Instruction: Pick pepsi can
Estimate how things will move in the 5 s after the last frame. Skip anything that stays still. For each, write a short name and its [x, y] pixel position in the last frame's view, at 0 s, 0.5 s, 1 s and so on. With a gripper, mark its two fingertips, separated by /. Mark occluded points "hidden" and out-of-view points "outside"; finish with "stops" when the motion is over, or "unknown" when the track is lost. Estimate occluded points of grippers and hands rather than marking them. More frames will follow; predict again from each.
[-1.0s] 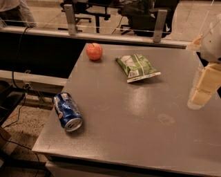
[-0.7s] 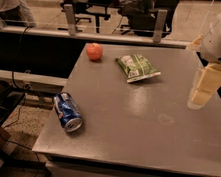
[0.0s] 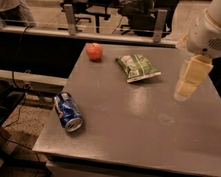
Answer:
blue pepsi can: [67, 112] [67, 112] [67, 112] [67, 112] [67, 112] [67, 112] [67, 112] [67, 112] [67, 112] [67, 112] [68, 107]
robot gripper: [180, 98]/[178, 46] [149, 89]/[159, 44] [118, 92]/[138, 48] [92, 100]/[119, 56] [73, 109]/[104, 67] [61, 115]/[94, 75] [54, 123]/[88, 82] [51, 128]/[85, 88] [50, 131]/[83, 92] [59, 127]/[76, 103] [64, 119]/[77, 98]

